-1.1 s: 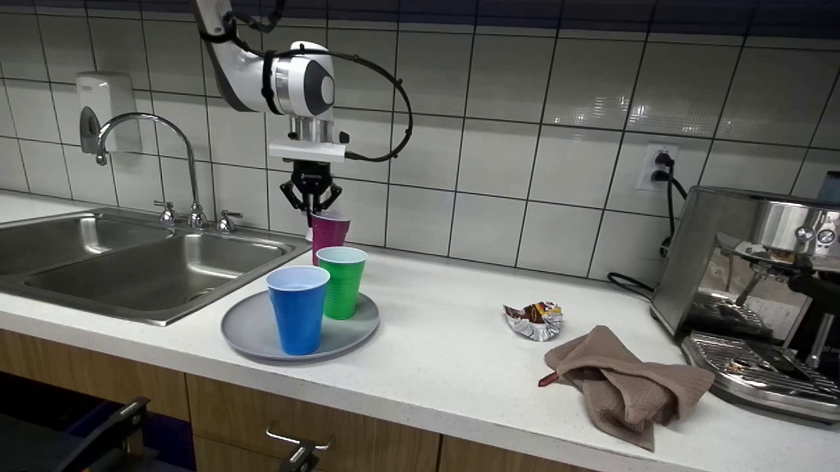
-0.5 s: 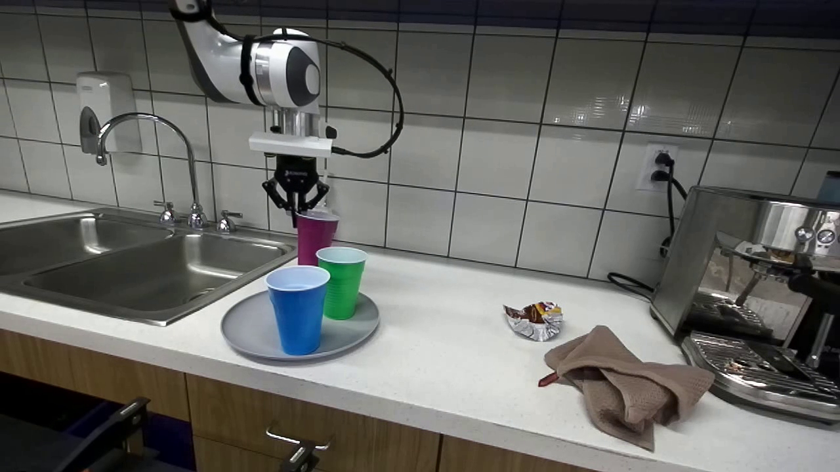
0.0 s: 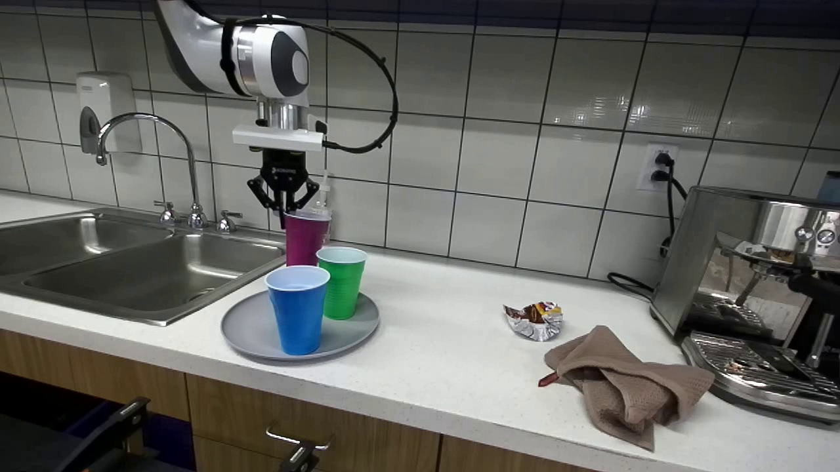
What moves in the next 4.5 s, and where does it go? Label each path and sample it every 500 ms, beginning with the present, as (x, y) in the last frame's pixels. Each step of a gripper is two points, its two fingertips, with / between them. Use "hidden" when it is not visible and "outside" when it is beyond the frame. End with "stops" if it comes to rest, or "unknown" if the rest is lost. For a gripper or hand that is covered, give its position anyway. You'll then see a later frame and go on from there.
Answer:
purple plastic cup: (306, 245) (298, 255) (296, 266) (294, 272) (290, 276) (286, 280) (281, 282) stops
gripper: (287, 228)/(285, 228) (279, 237)/(277, 237) (277, 247)/(275, 247) (275, 255)/(273, 255) (271, 260)/(269, 261) (265, 264)/(262, 264) (272, 266)/(252, 267) (287, 254)/(238, 257) (291, 231)/(238, 234) (301, 209)/(247, 212)

